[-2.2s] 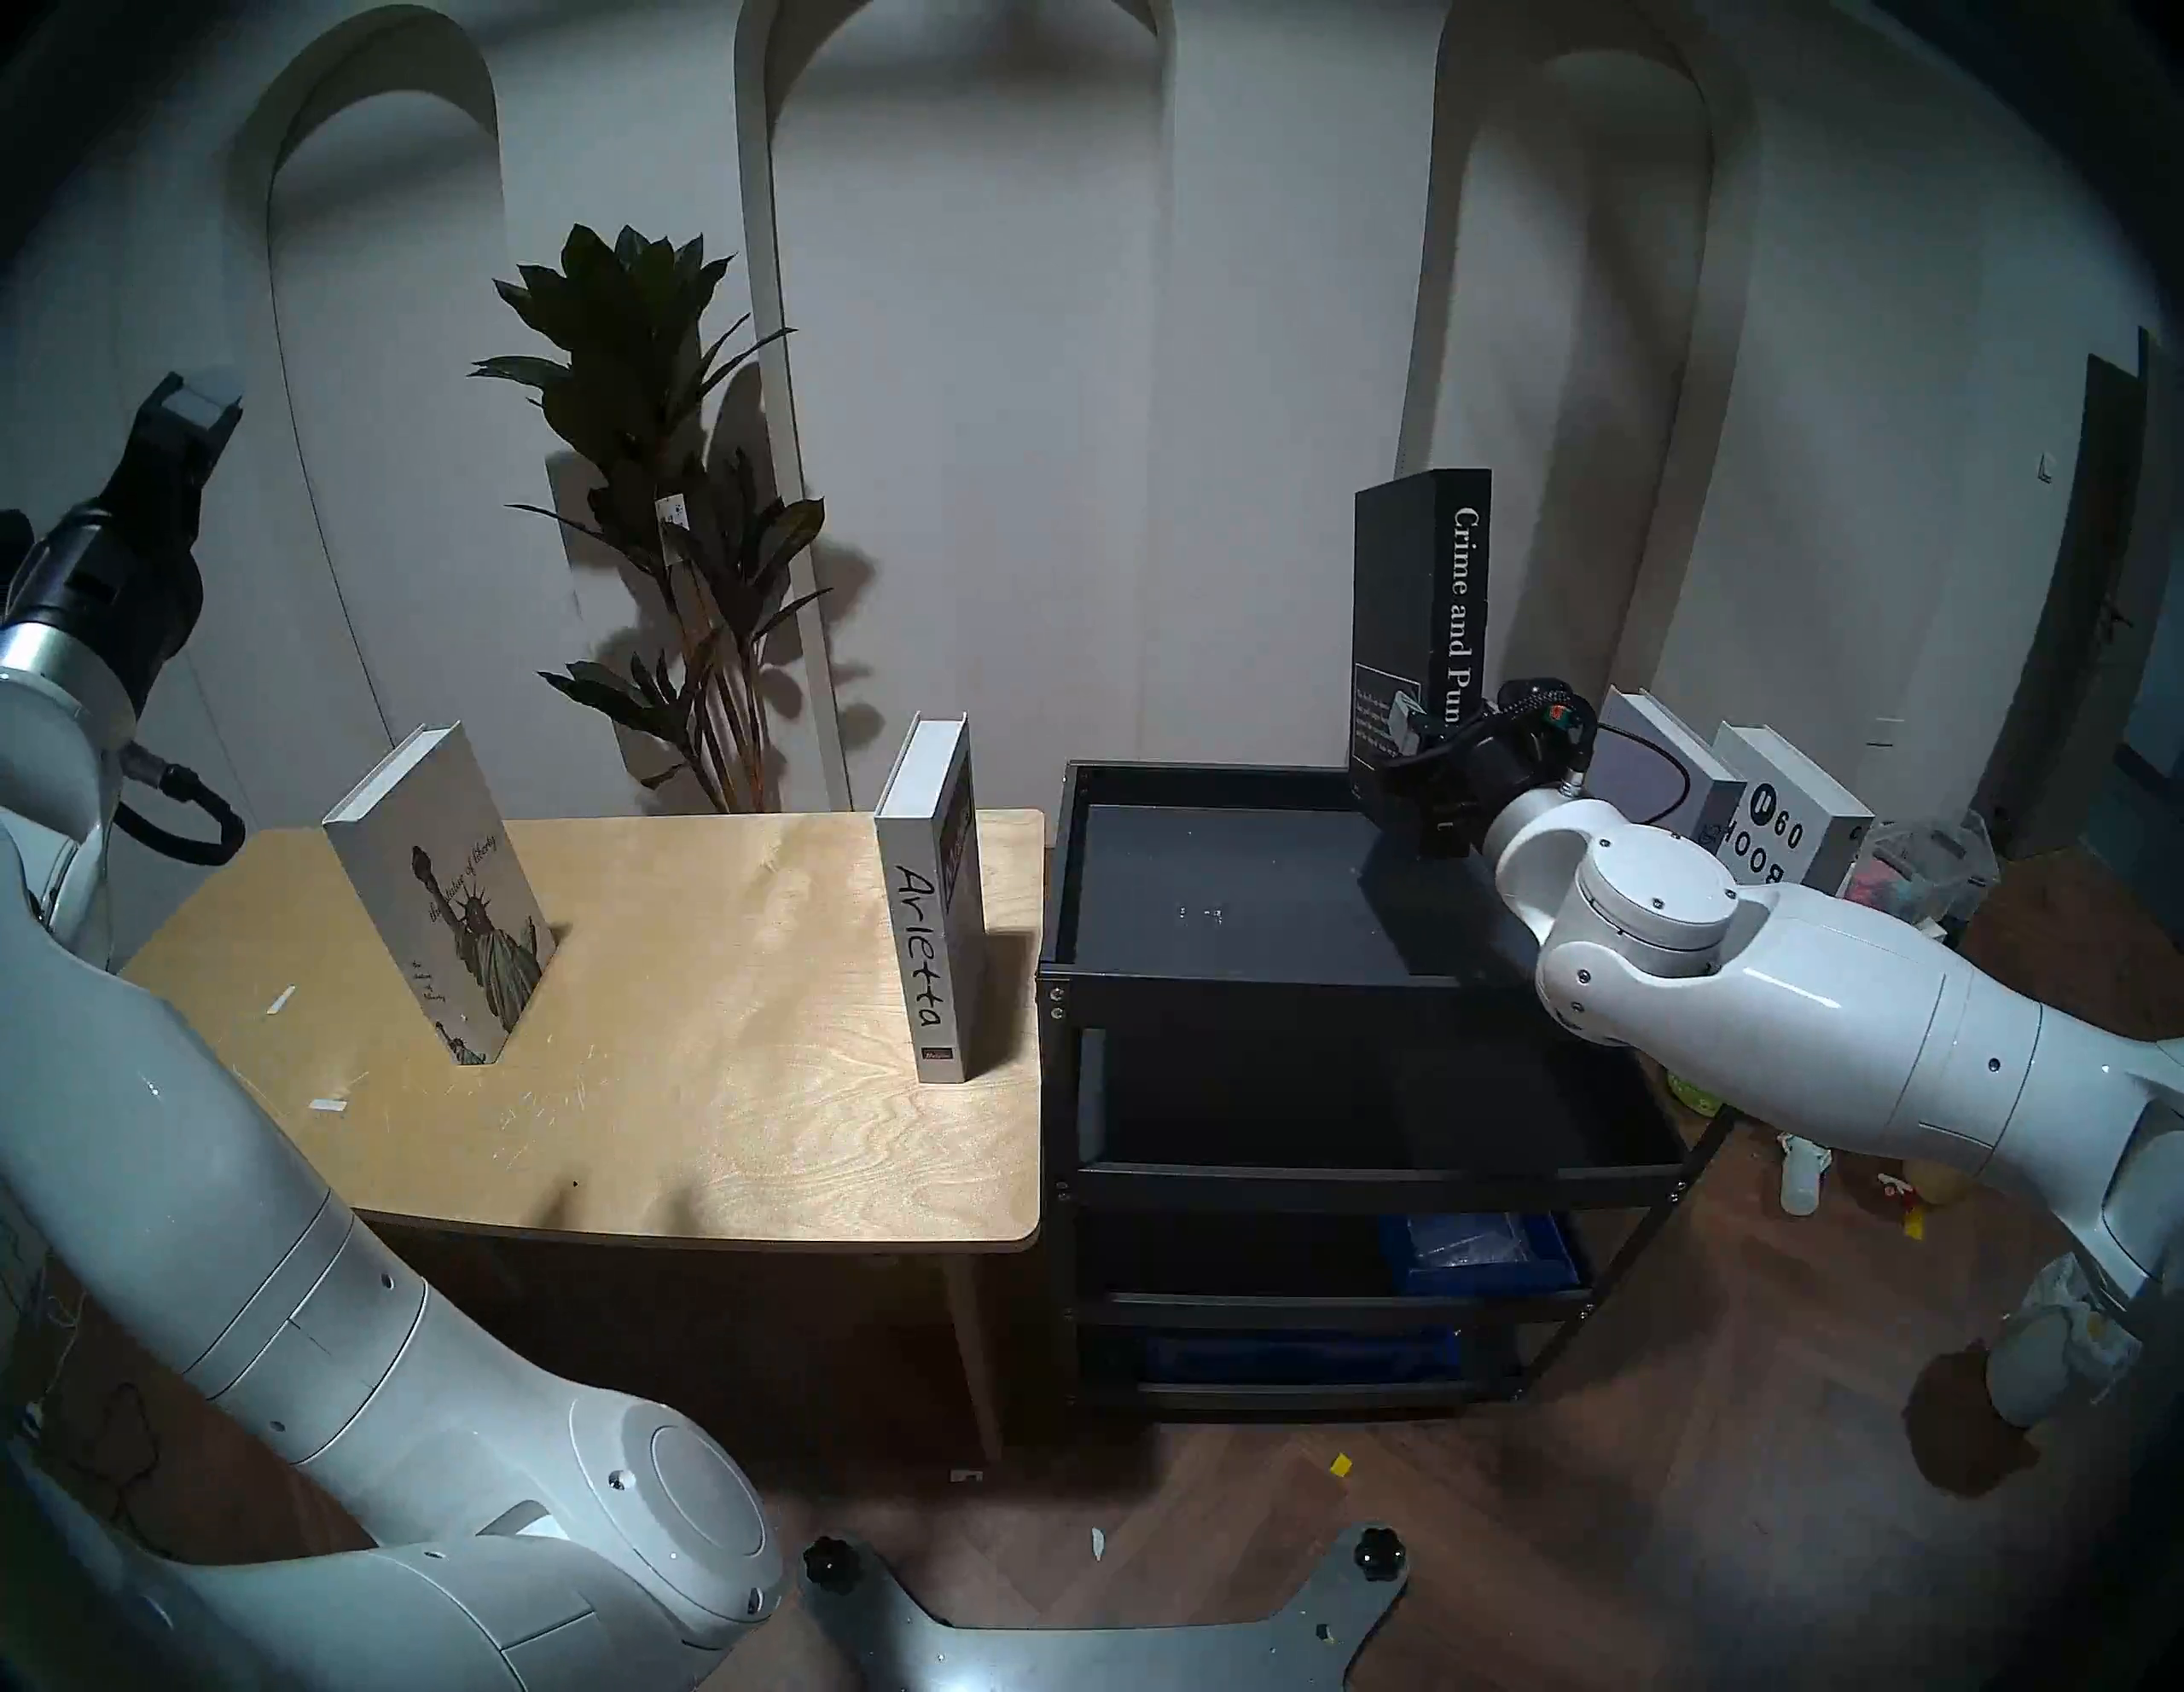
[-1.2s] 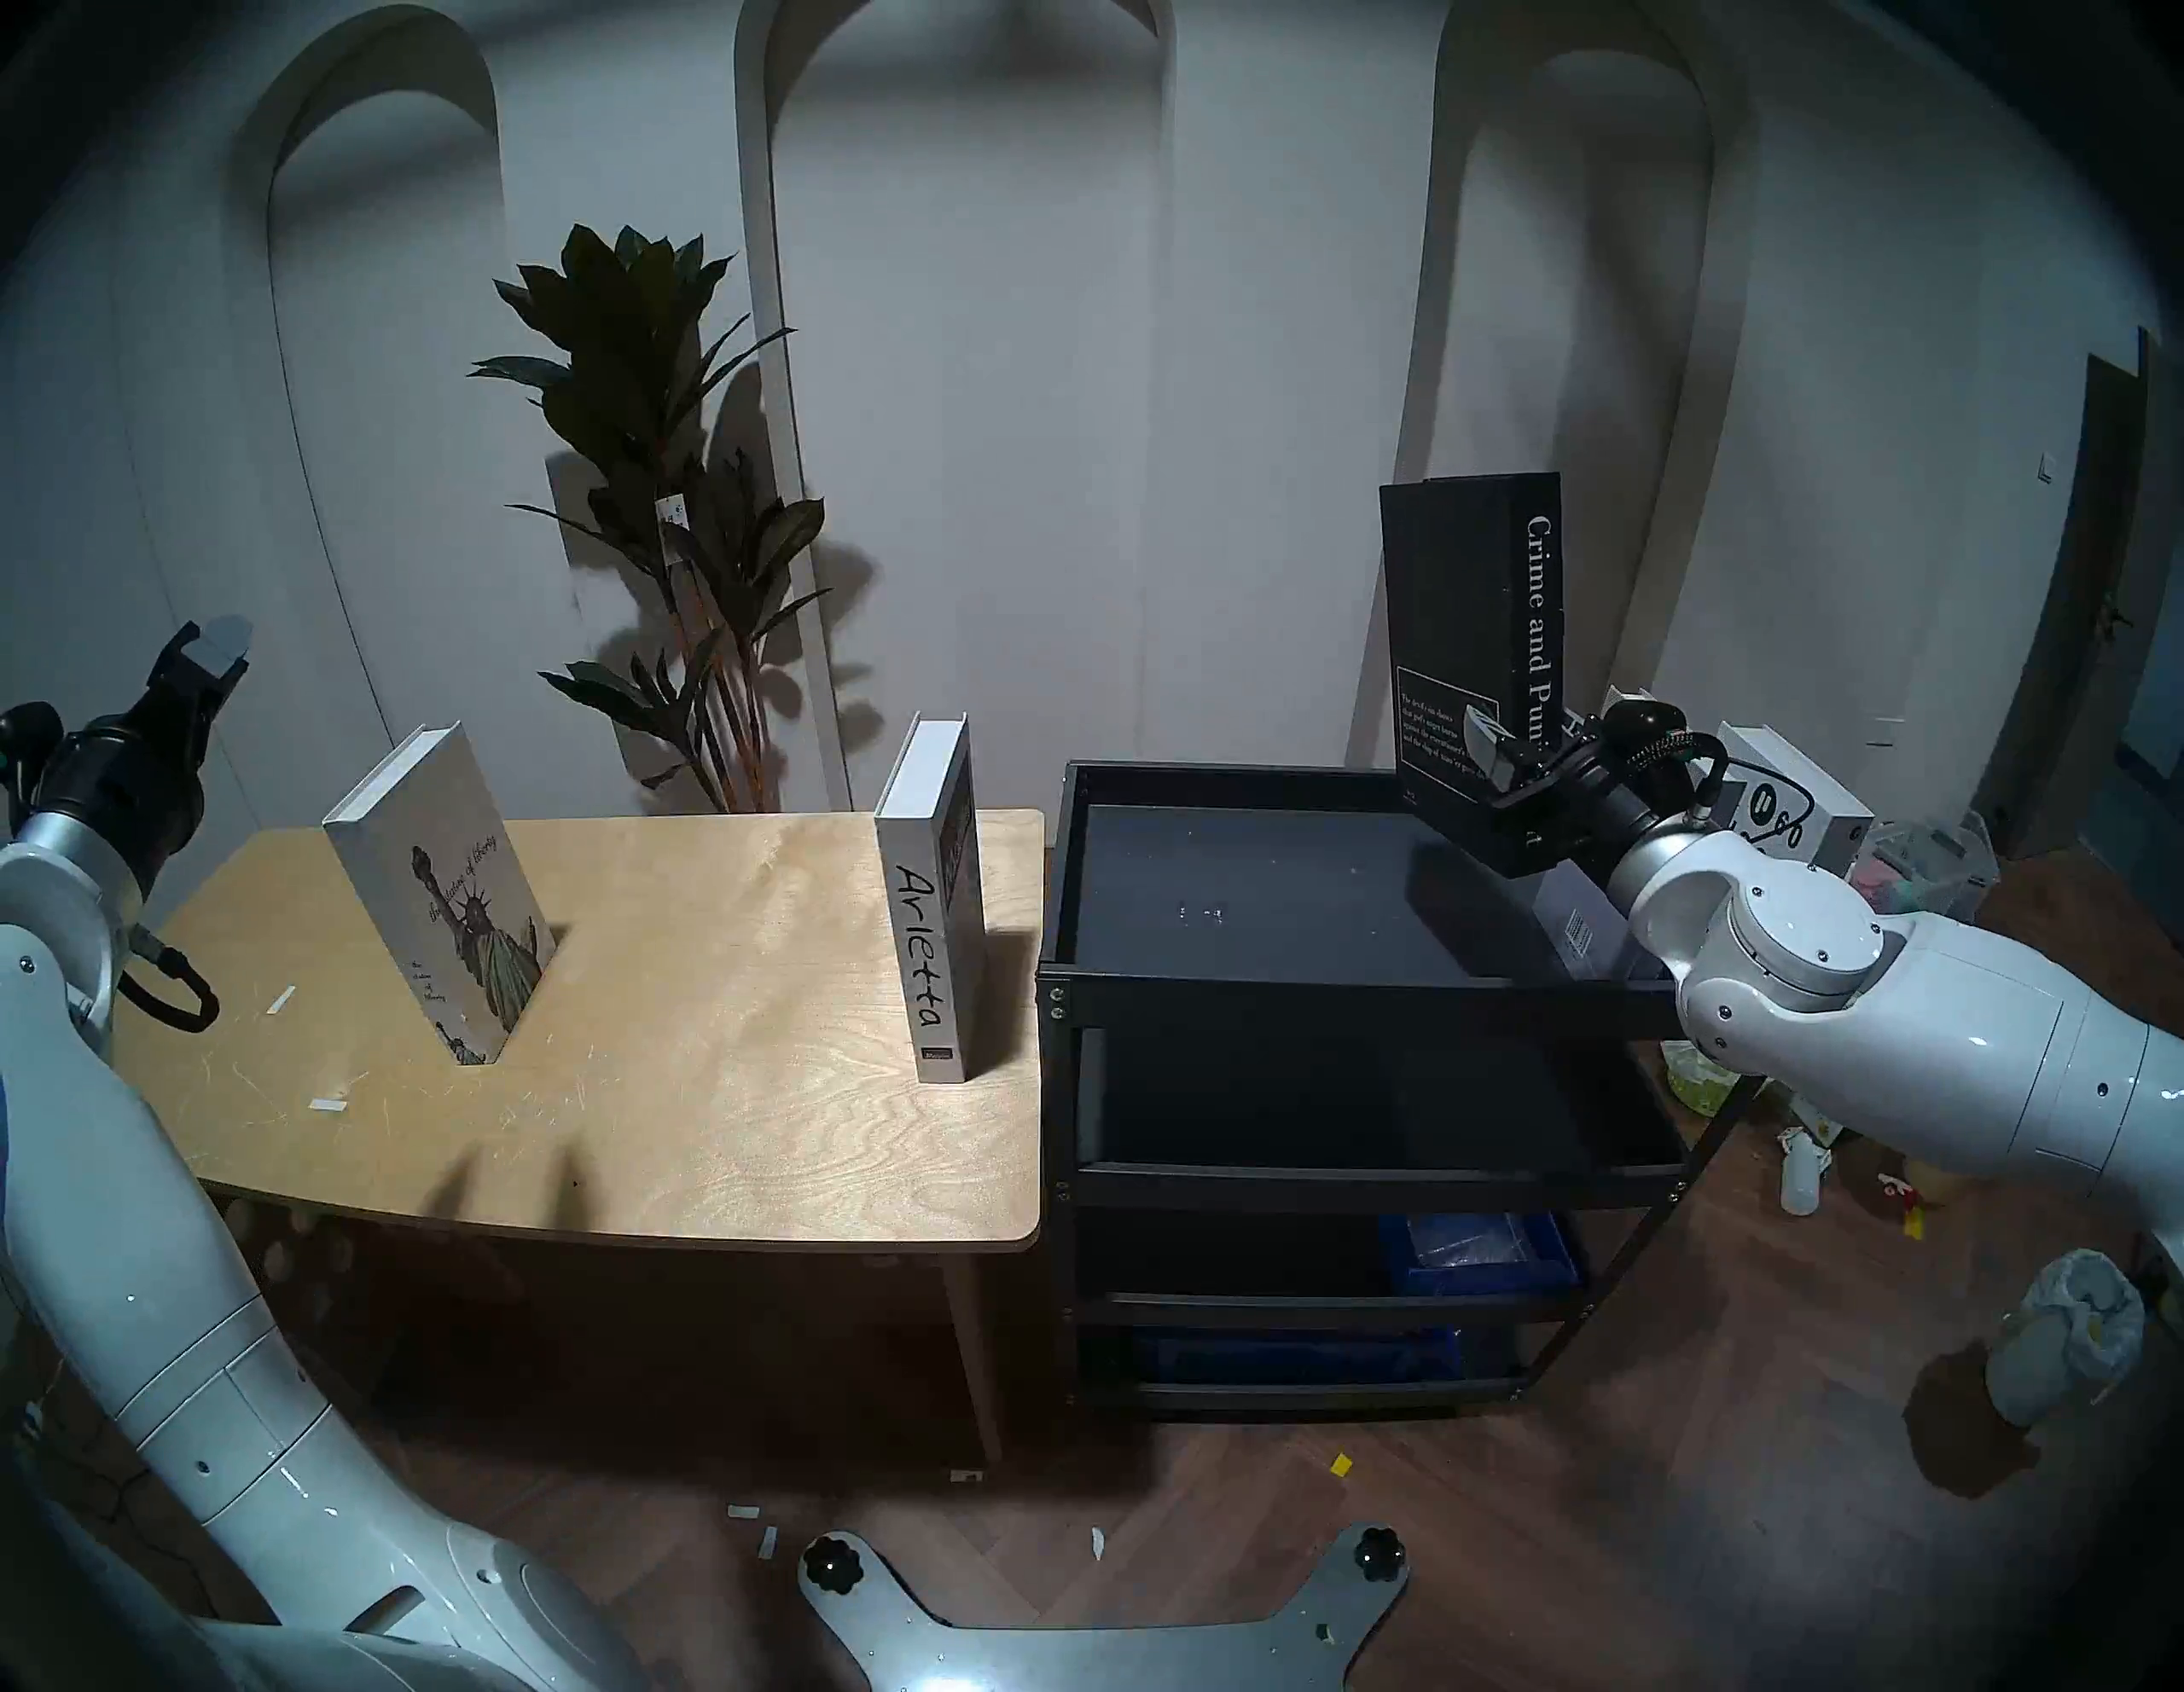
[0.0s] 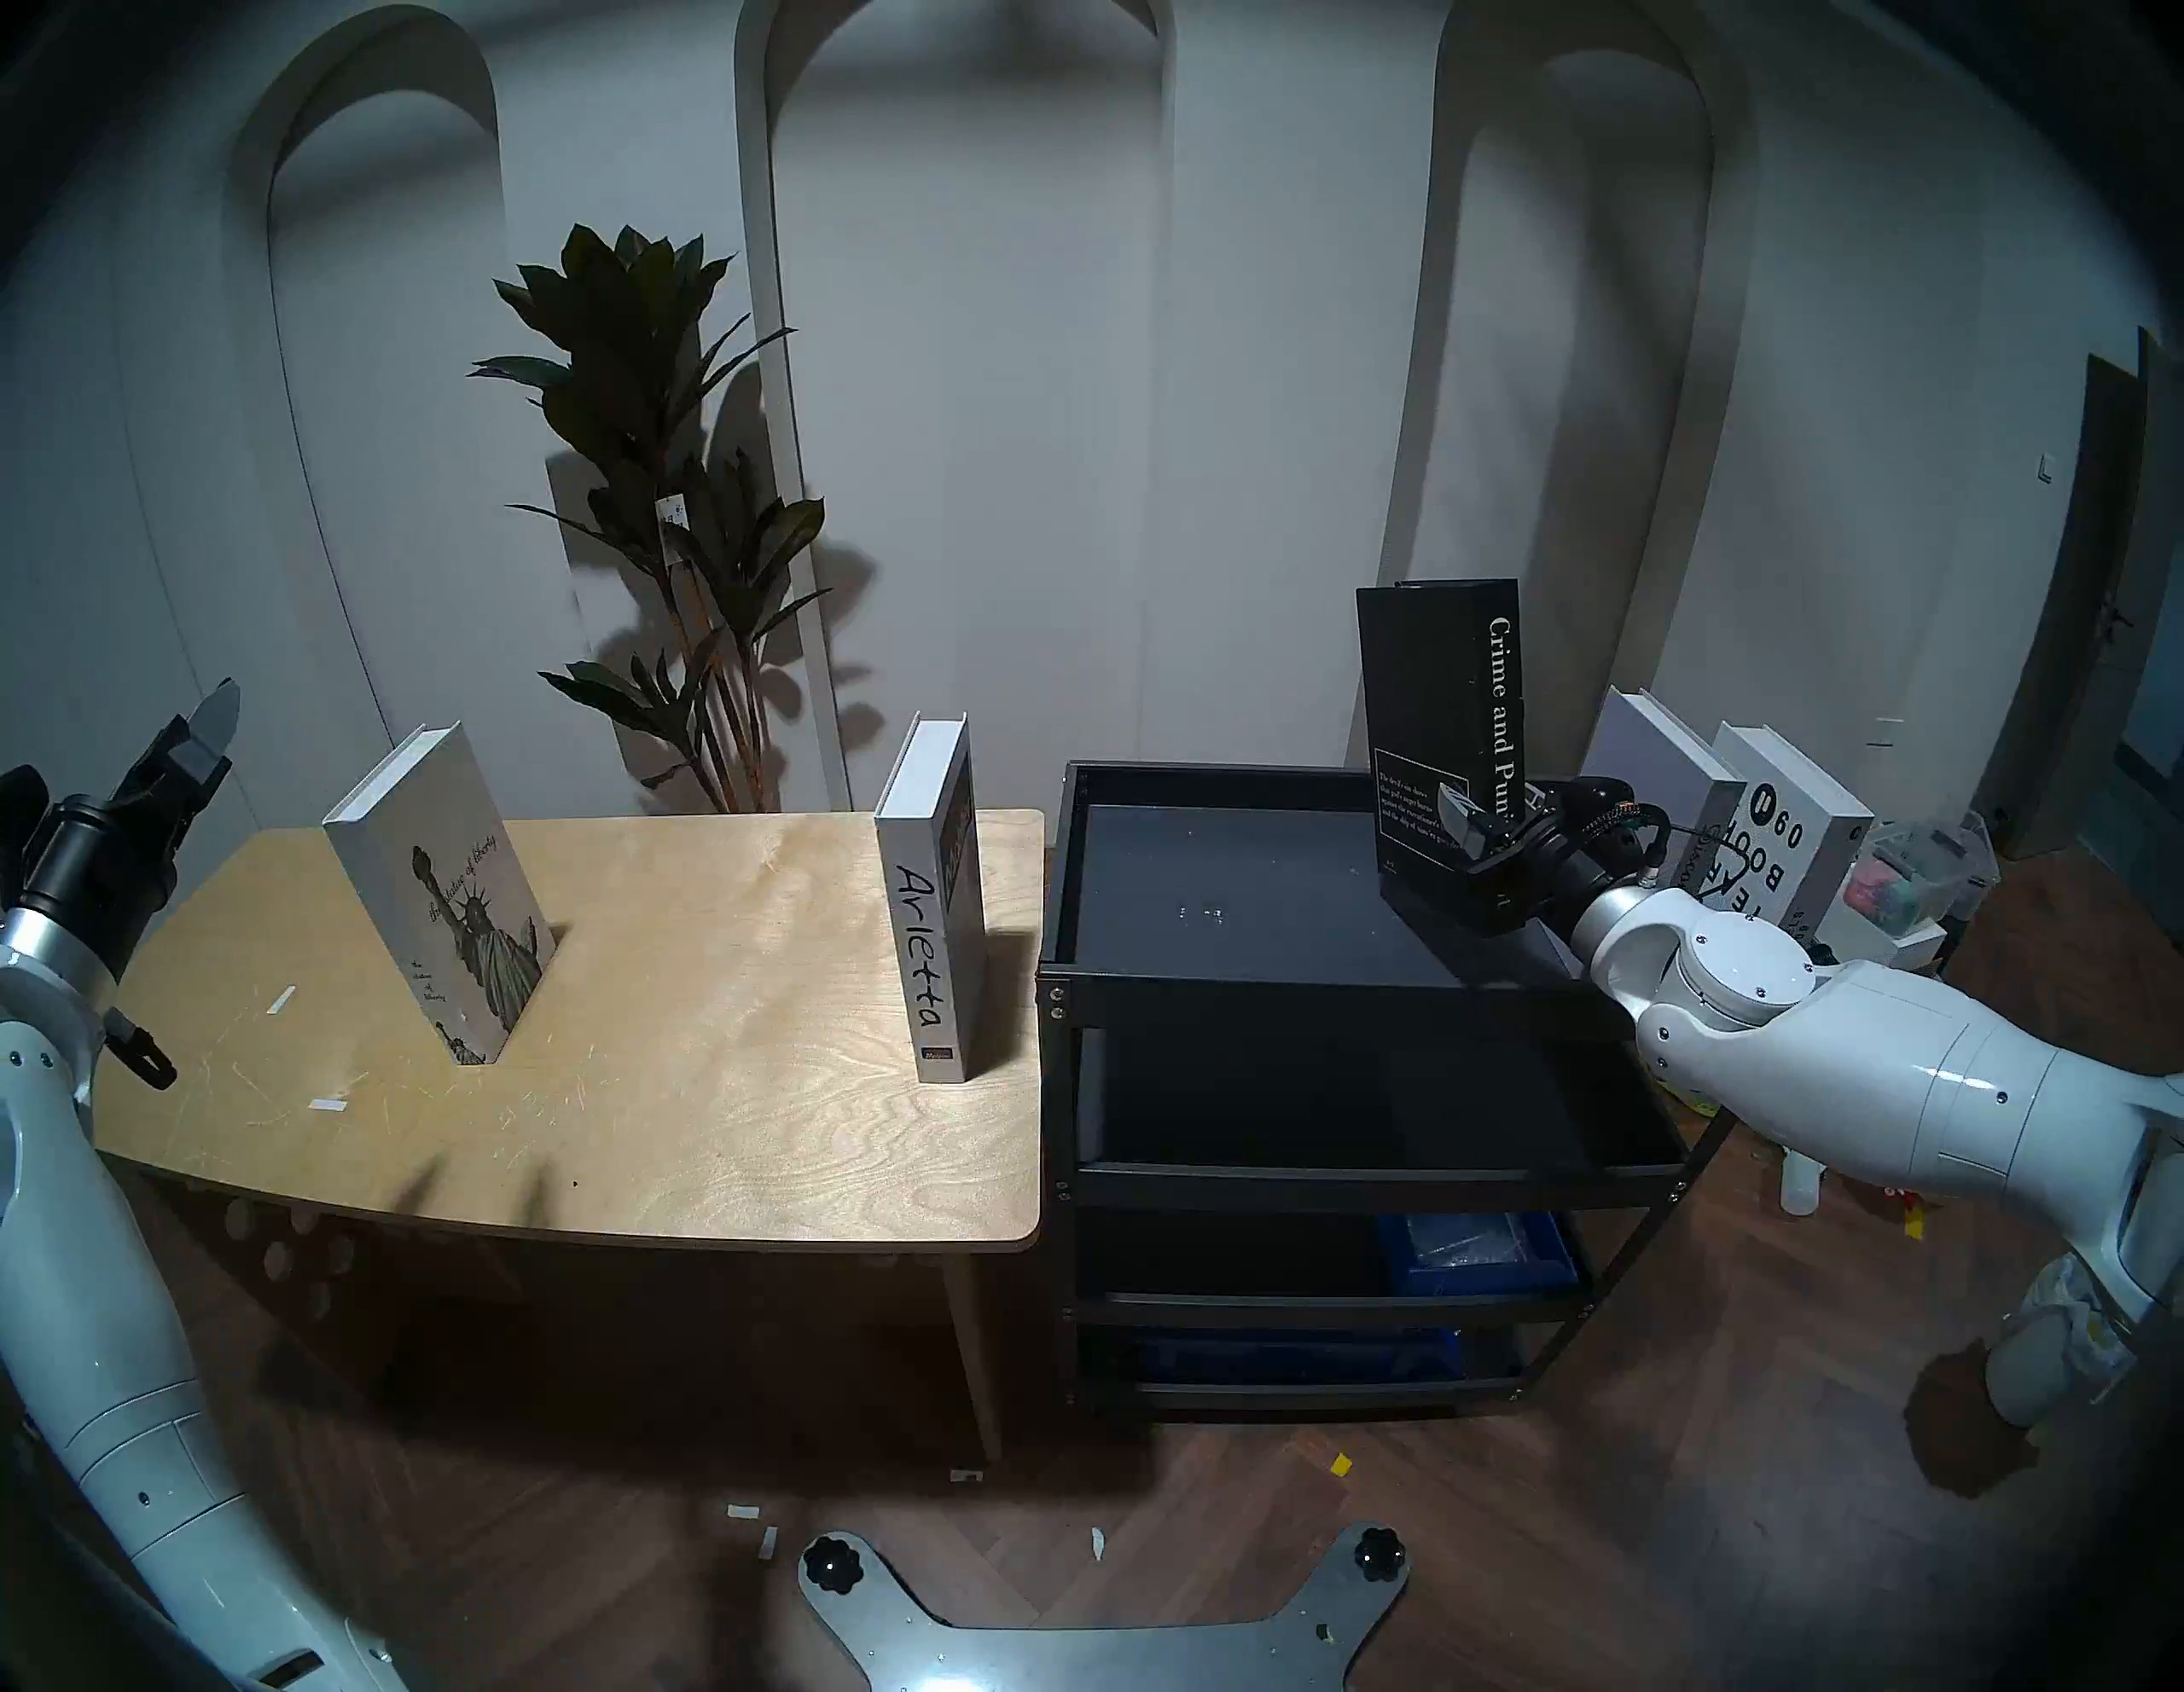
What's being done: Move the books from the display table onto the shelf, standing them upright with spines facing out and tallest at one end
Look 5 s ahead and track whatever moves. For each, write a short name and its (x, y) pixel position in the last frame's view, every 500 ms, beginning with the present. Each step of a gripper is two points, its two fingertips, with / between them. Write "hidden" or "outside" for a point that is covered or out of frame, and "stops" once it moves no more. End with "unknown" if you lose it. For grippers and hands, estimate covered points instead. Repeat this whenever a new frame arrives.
black Crime and Punishment book: (1443, 750) (1449, 785) (1472, 798) stops
robot's left gripper: (169, 744)/(222, 694) (171, 737)/(231, 717) (187, 727)/(255, 744) (191, 715)/(261, 761) (185, 695)/(252, 747) (176, 681)/(238, 734) (171, 674)/(230, 728) (168, 670)/(226, 722) (164, 667)/(218, 718) stops
robot's right gripper: (1463, 778)/(1430, 787) (1466, 813)/(1434, 822) (1478, 848)/(1449, 857) (1486, 866)/(1458, 875) (1492, 863)/(1465, 874) (1478, 862)/(1451, 873) (1482, 863)/(1452, 873) (1501, 849)/(1432, 870) (1516, 756)/(1445, 771) (1588, 680)/(1515, 683) (1685, 557)/(1614, 547)

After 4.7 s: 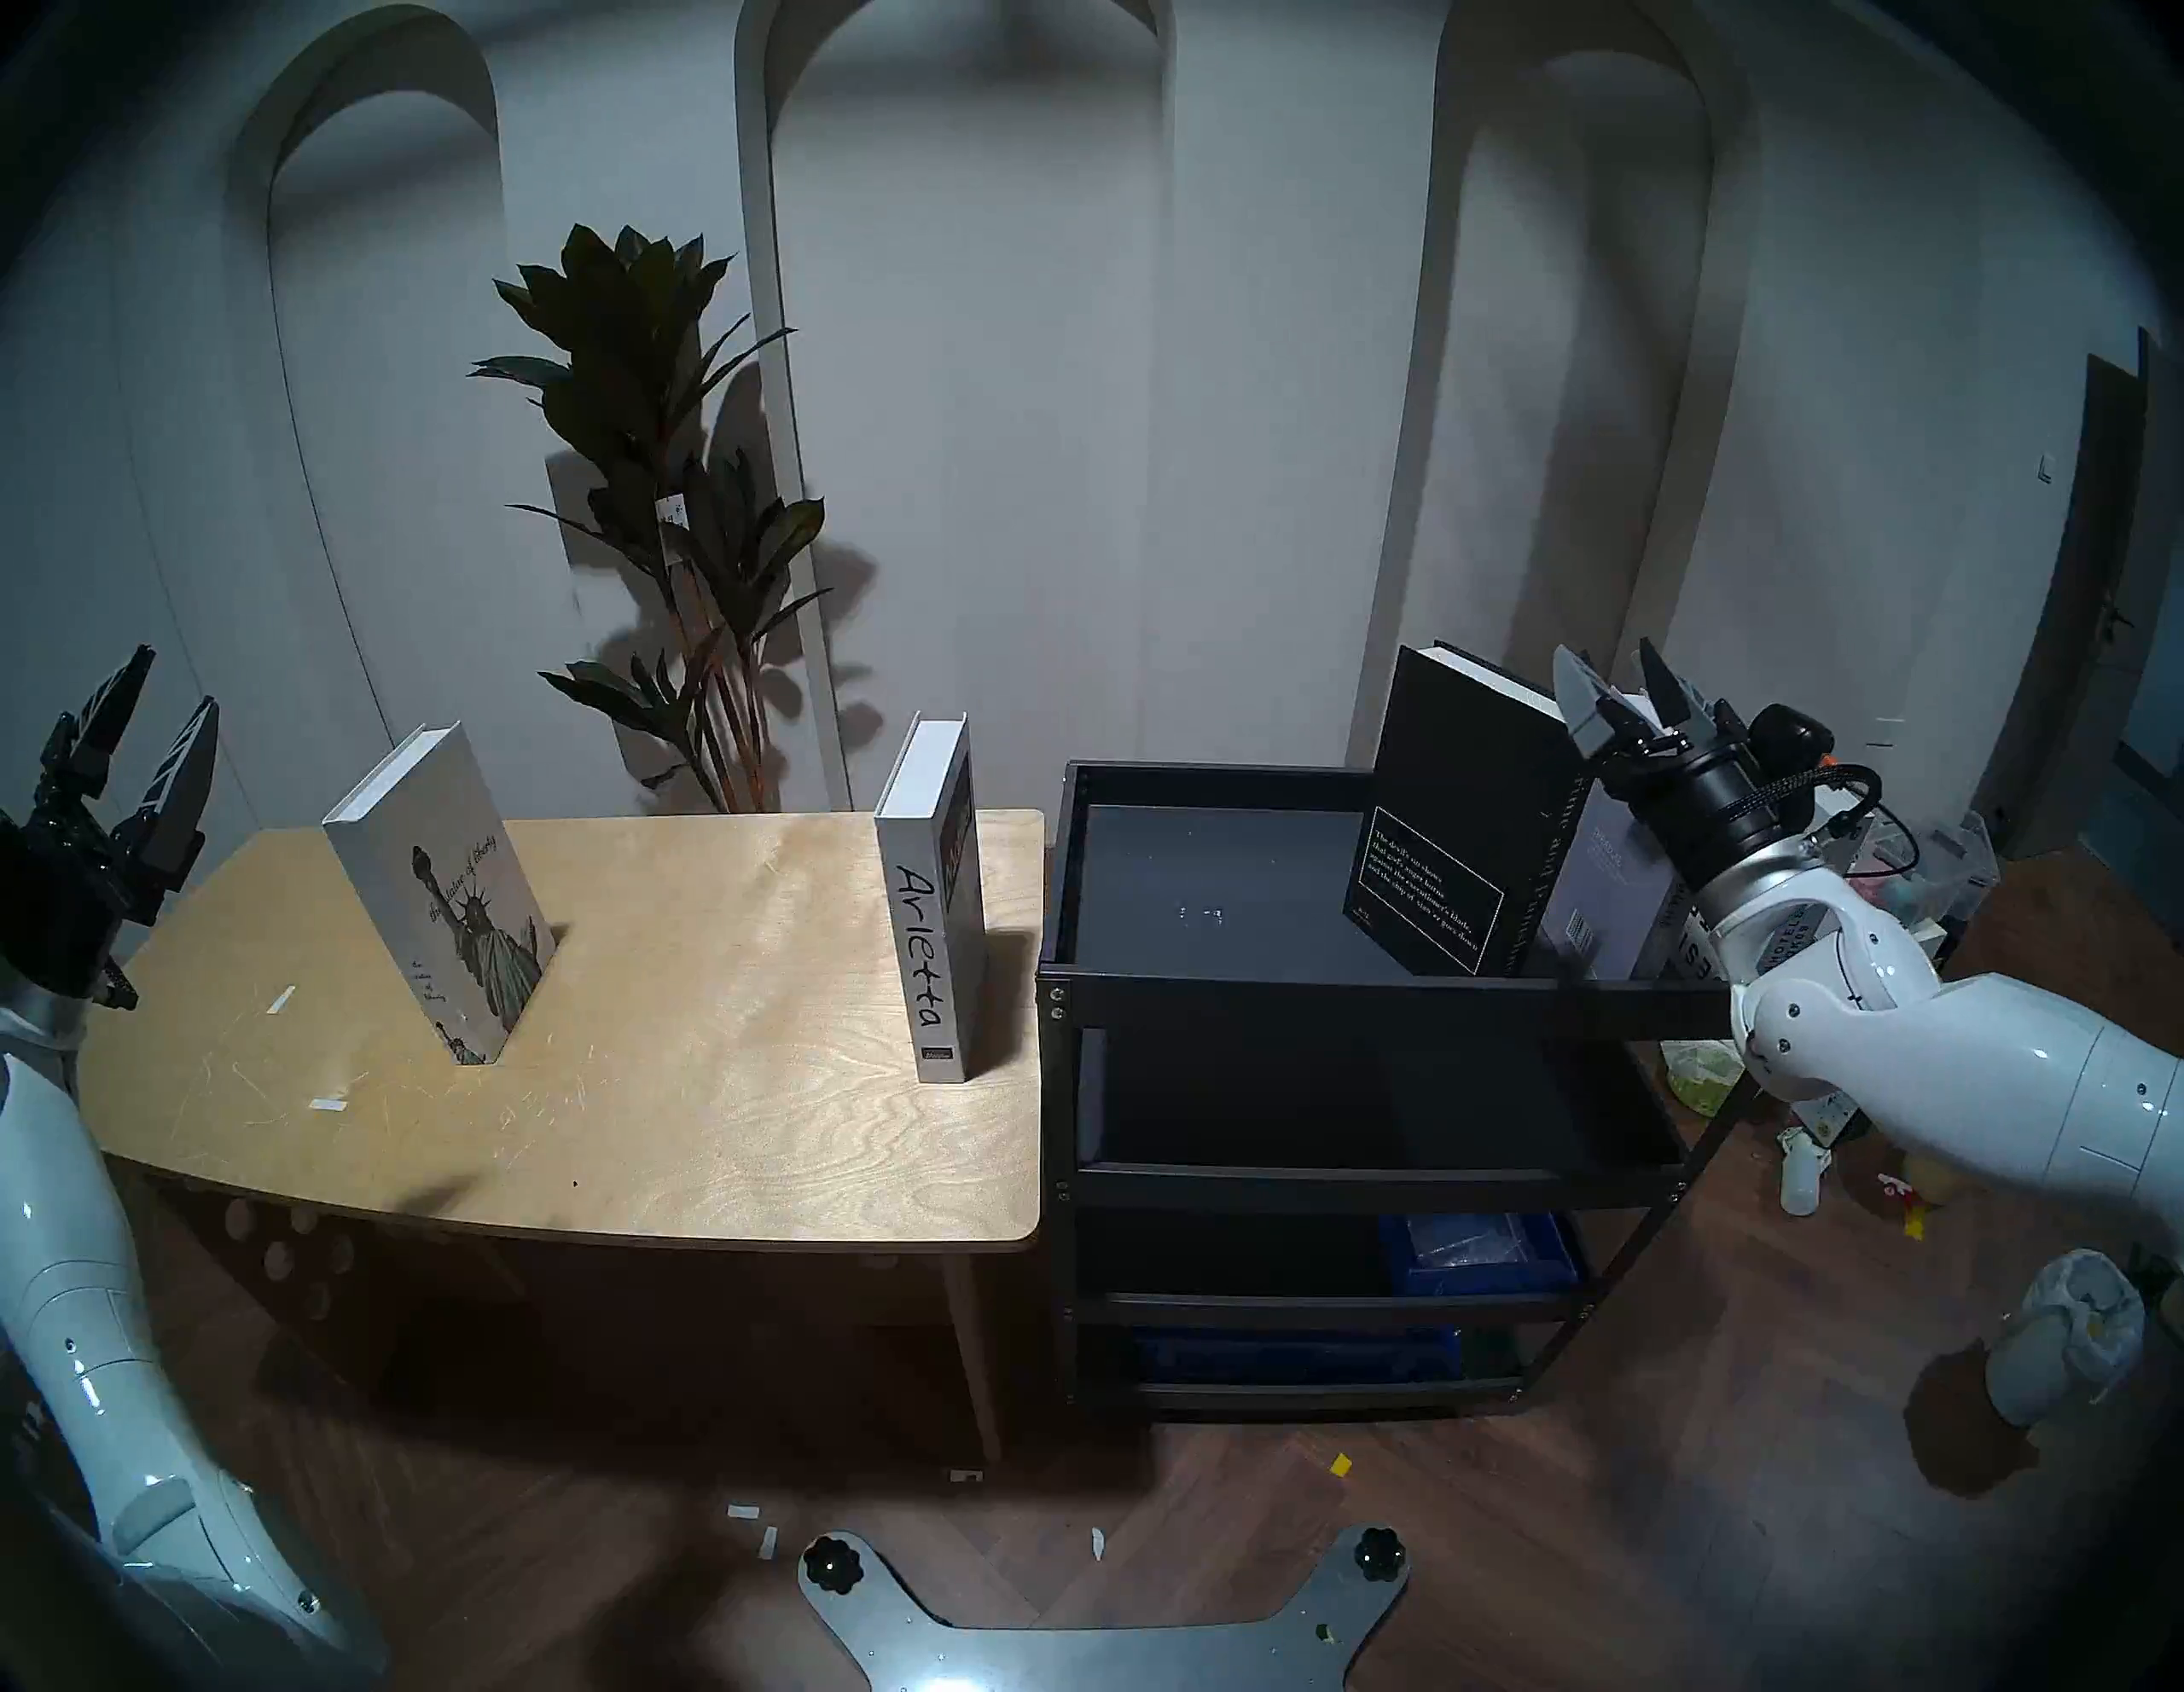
robot's right gripper: (1622, 652)/(1549, 650) (1710, 464)/(1645, 447) (1586, 532)/(1529, 512) (1361, 840)/(1287, 824) (1287, 901)/(1194, 897) (1264, 847)/(1158, 832) (1275, 869)/(1158, 852) (1210, 862)/(1088, 860) (1129, 823)/(1009, 824) (1040, 817)/(921, 822) (1001, 790)/(882, 784)

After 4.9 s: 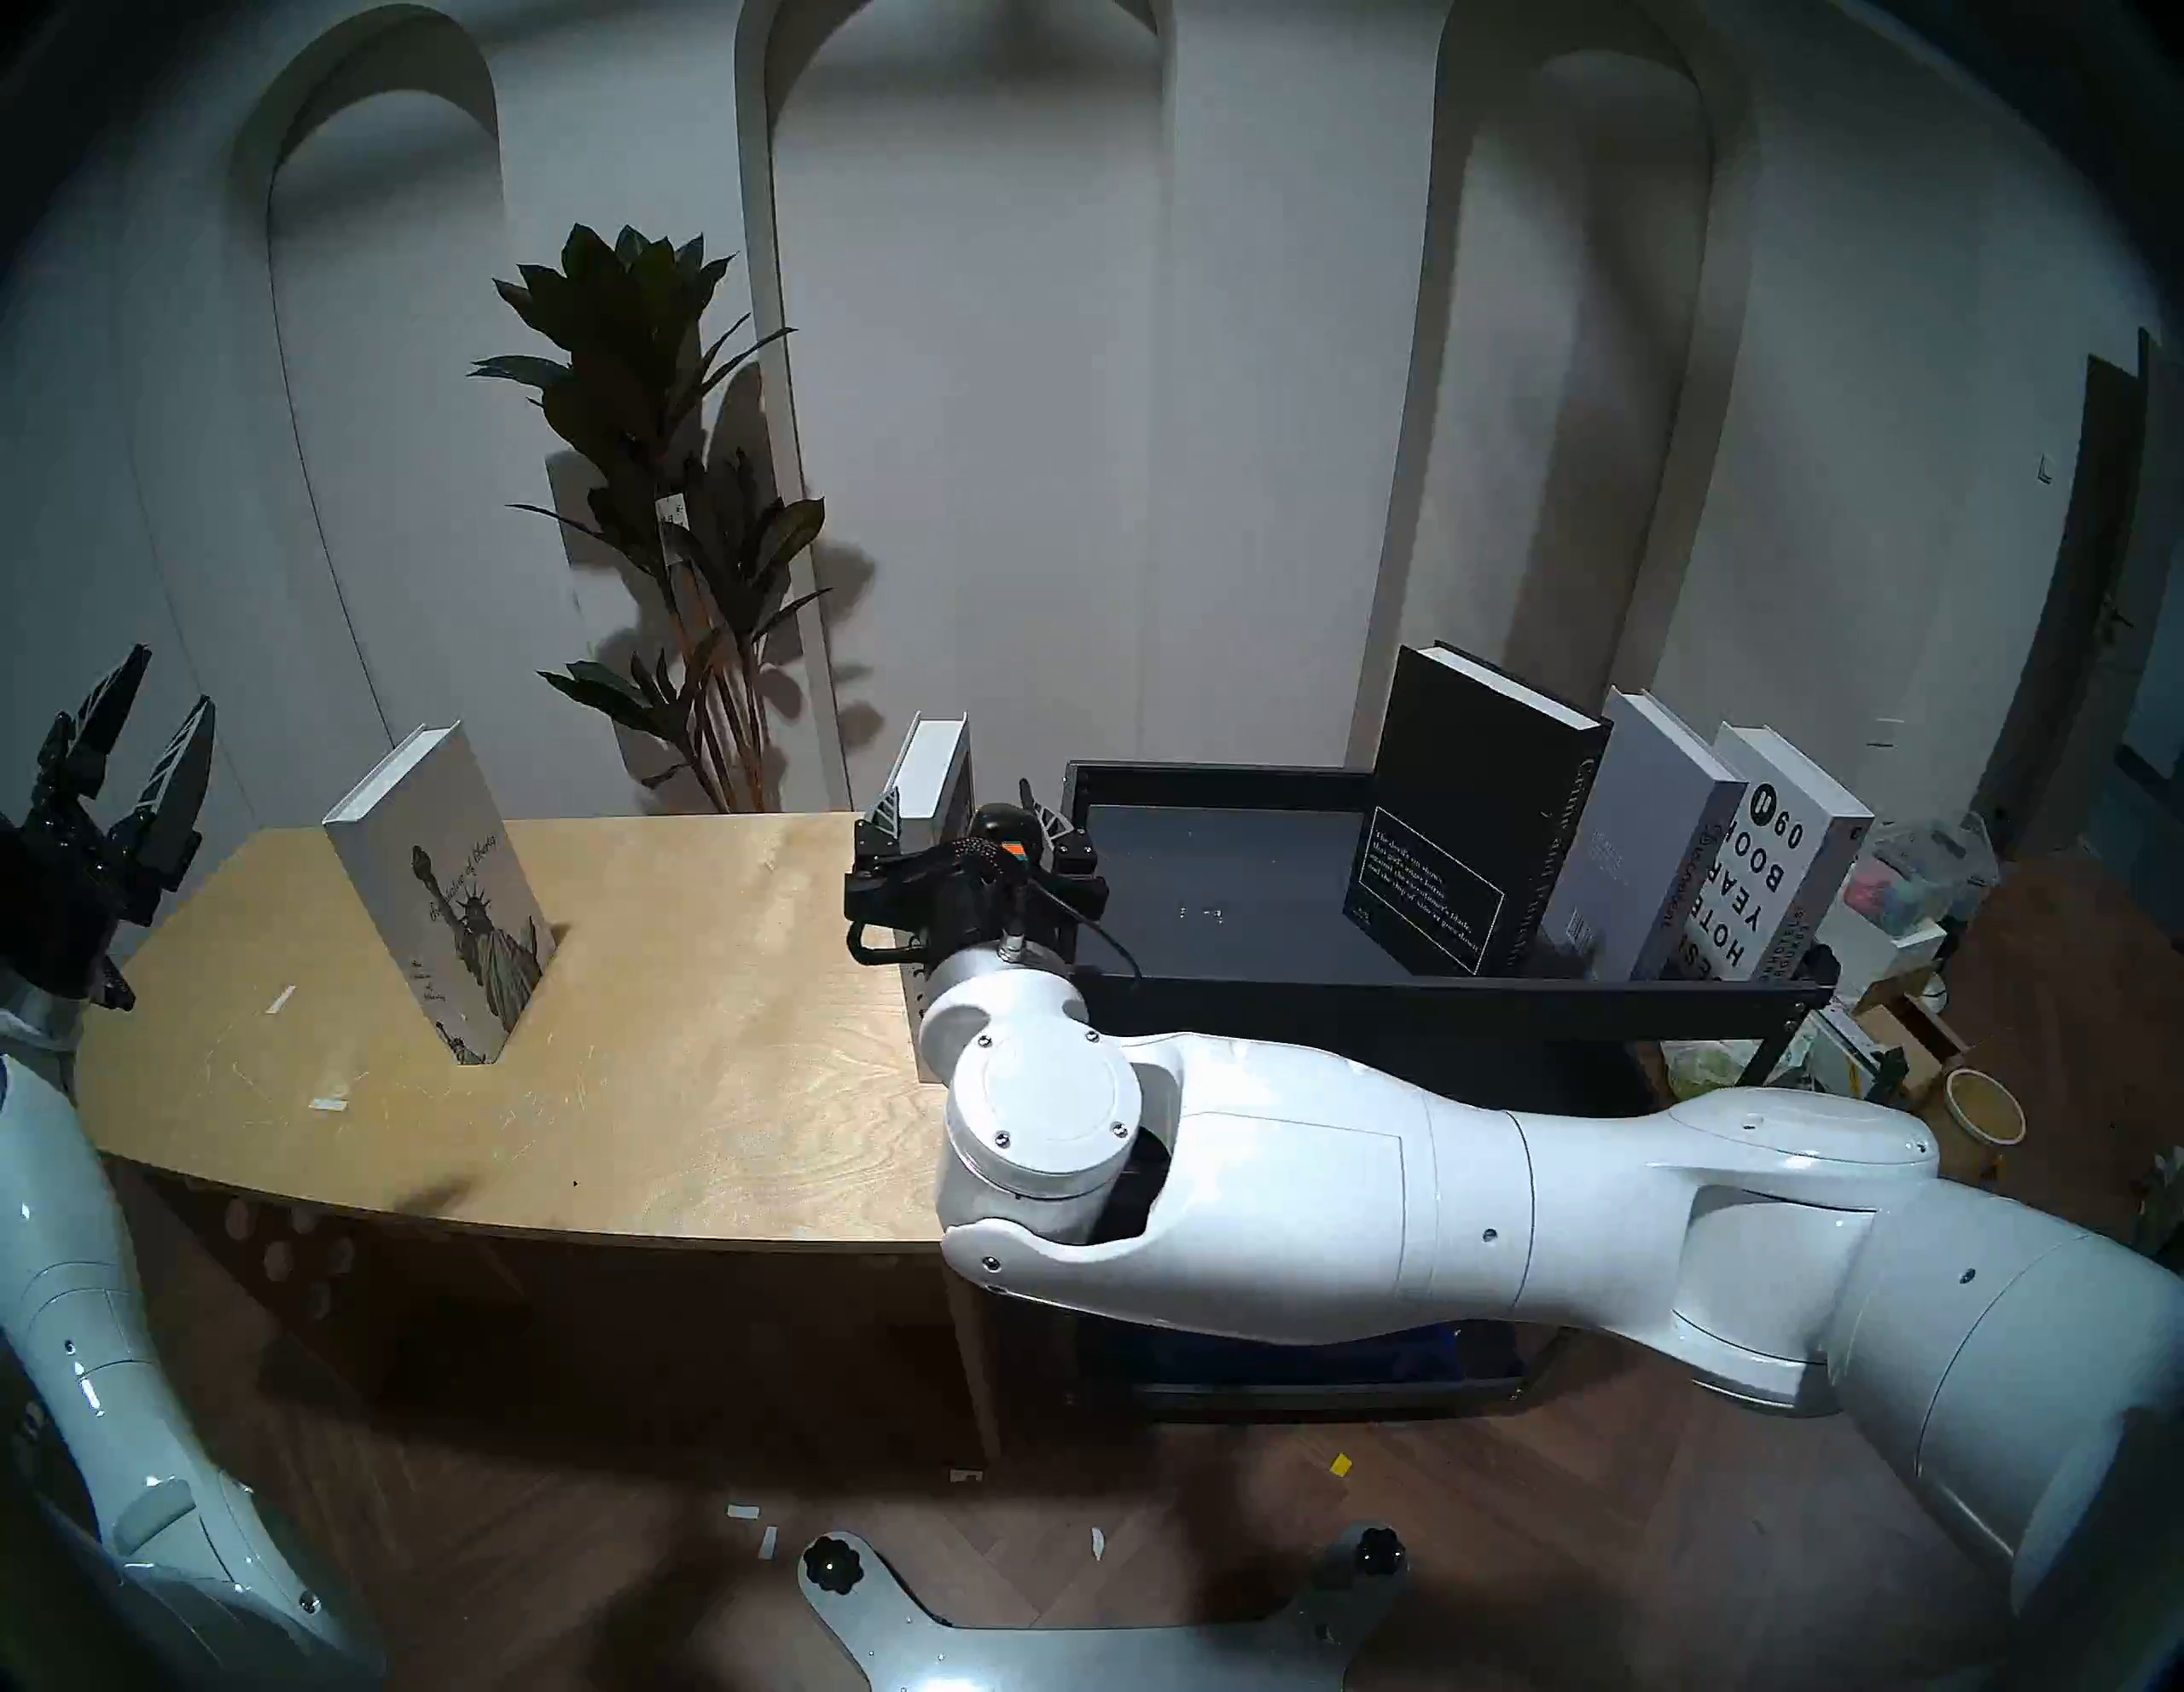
white Arietta book: (932, 894) (932, 894) (932, 894) (932, 894) (906, 870) (910, 771) (1014, 641) (1133, 573) (1226, 519) (1217, 529) (1231, 596)
robot's right gripper: (1004, 795)/(885, 791) (974, 769)/(854, 757) (956, 784)/(841, 772) (953, 804)/(845, 791) (923, 804)/(881, 797) (881, 704)/(834, 696) (1062, 565)/(1016, 552) (1210, 501)/(1166, 486) (1252, 426)/(1206, 411) (1254, 429)/(1206, 418) (1267, 477)/(1221, 471)

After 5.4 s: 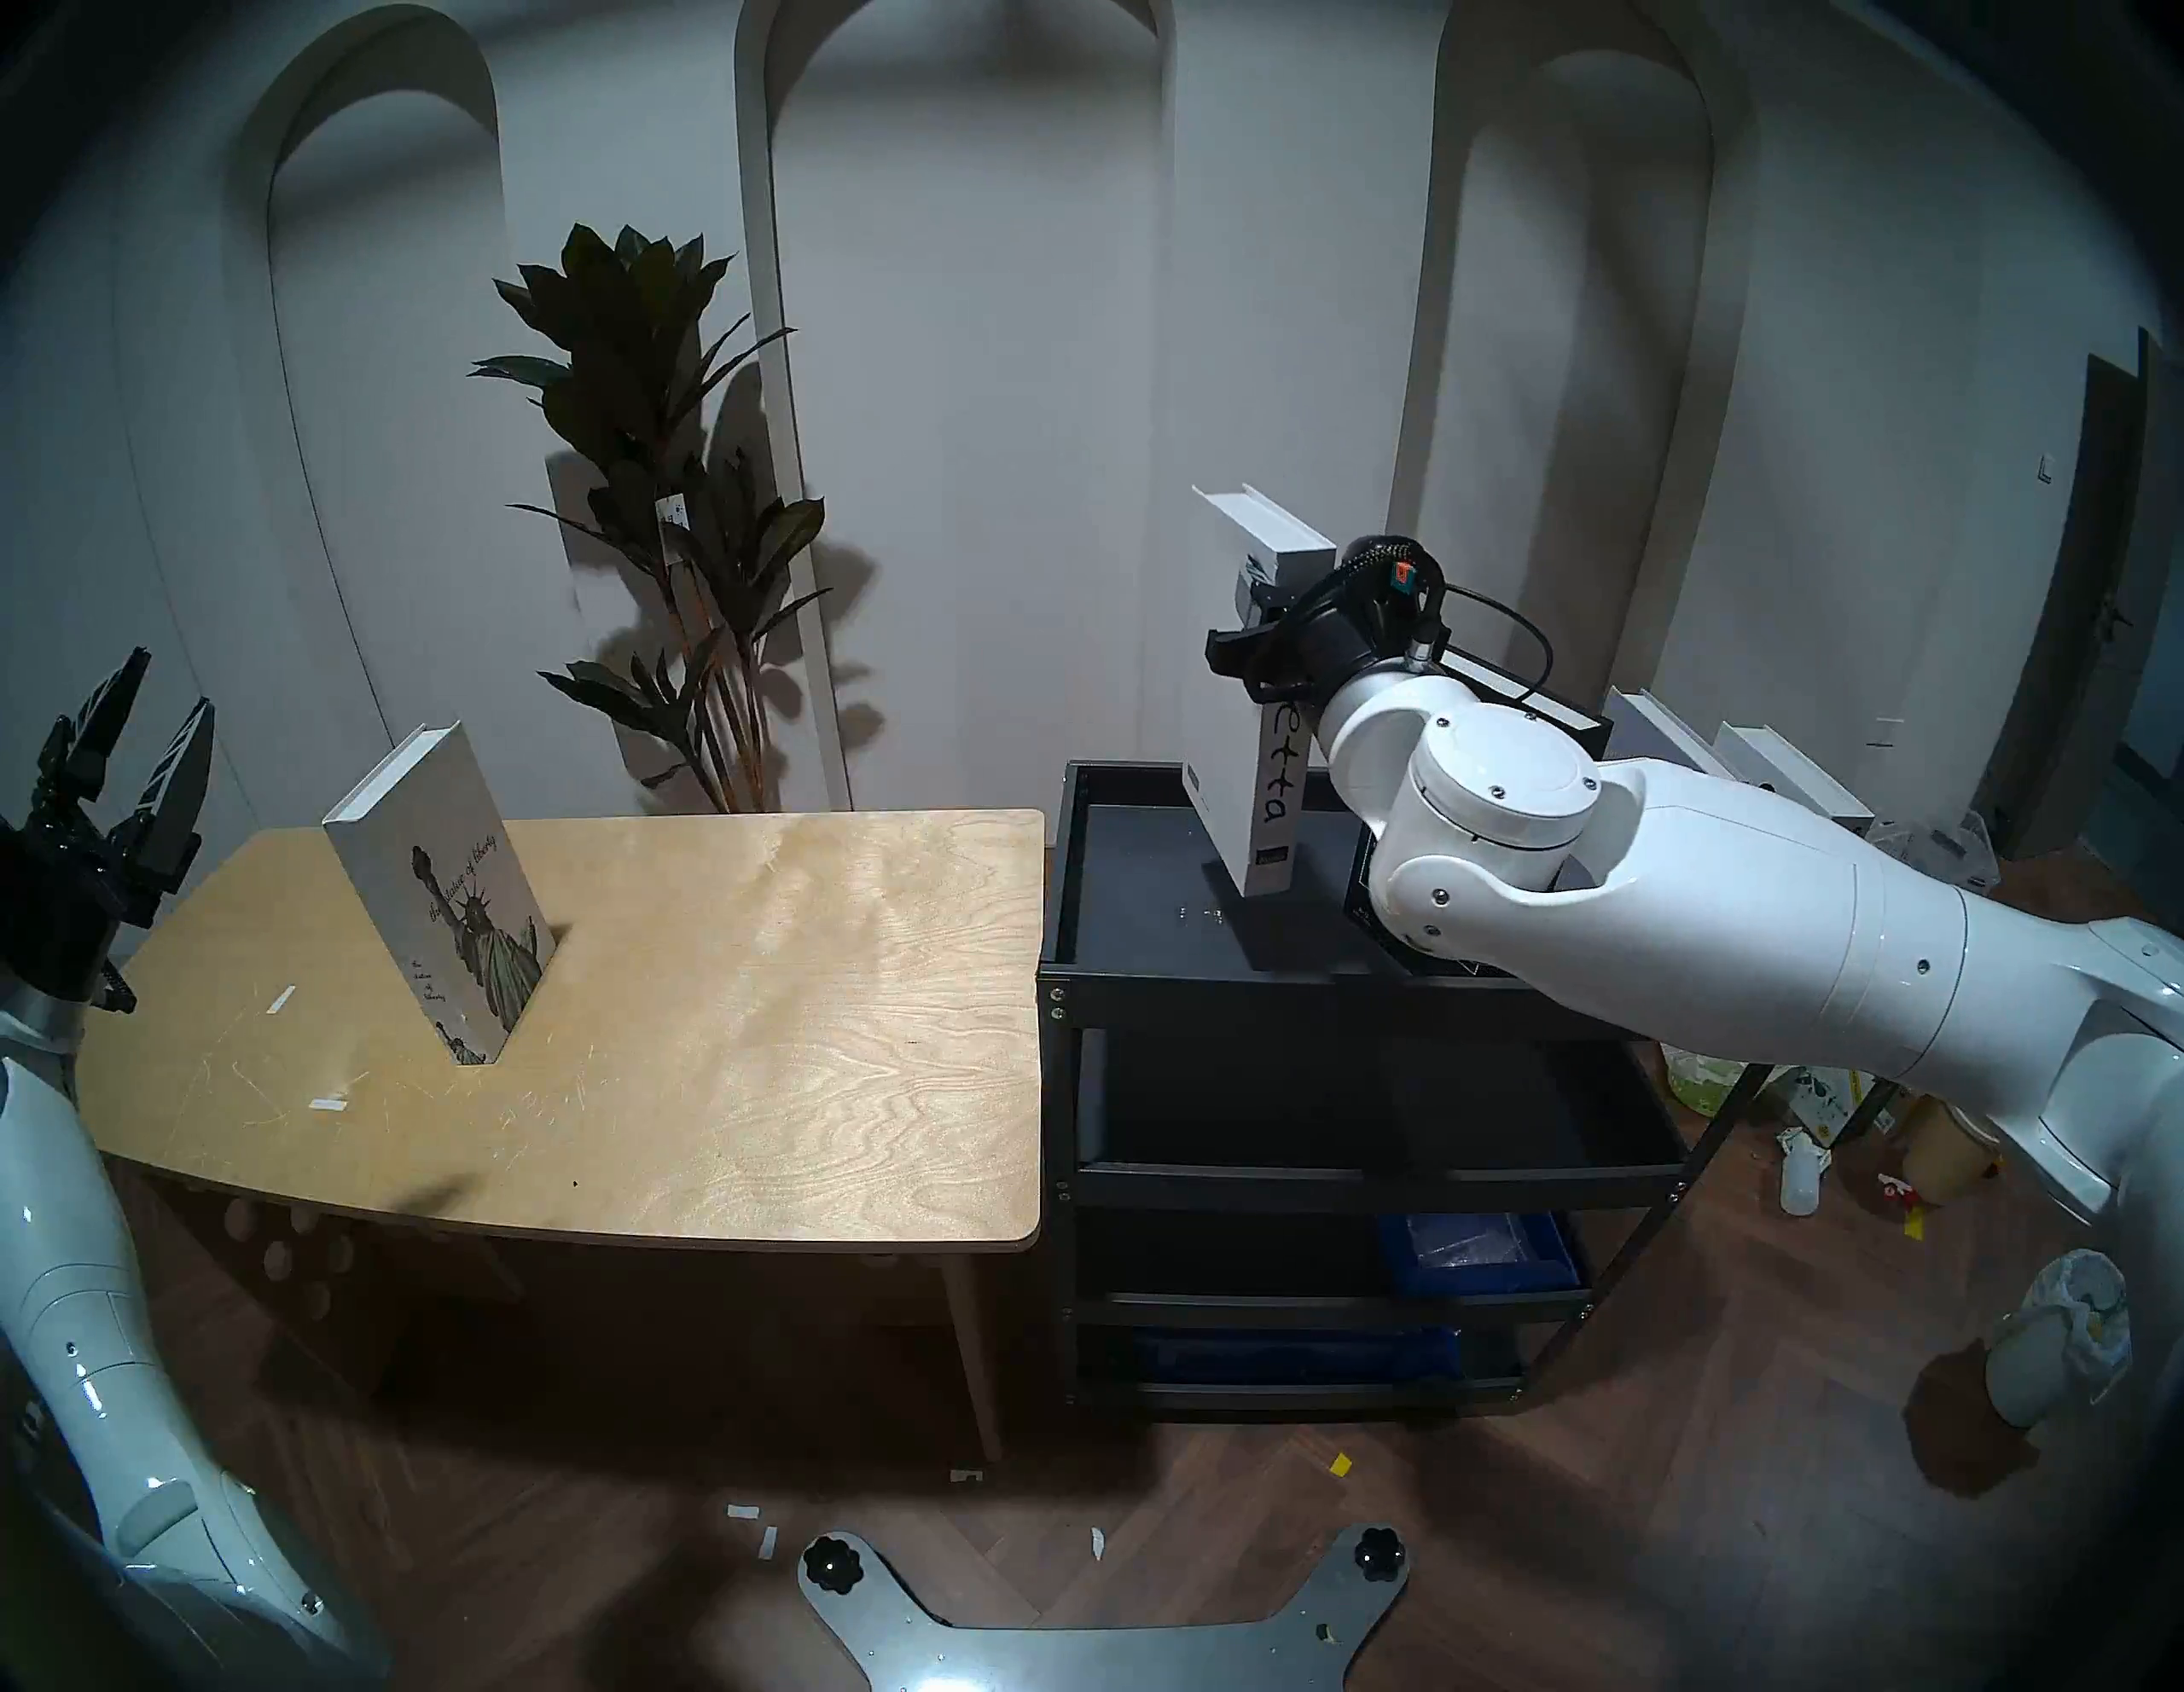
white Arietta book: (1256, 689) (1239, 719) (1265, 689) (1311, 689) (1336, 713) (1342, 747) (1350, 776) (1360, 787) (1370, 797) (1381, 805) (1389, 805)
robot's right gripper: (1281, 557)/(1238, 558) (1278, 593)/(1240, 592) (1290, 567)/(1253, 567) (1329, 544)/(1286, 547) (1372, 599)/(1330, 602) (1375, 648)/(1335, 651) (1388, 672)/(1347, 674) (1396, 703)/(1356, 705) (1412, 718)/(1372, 719) stops

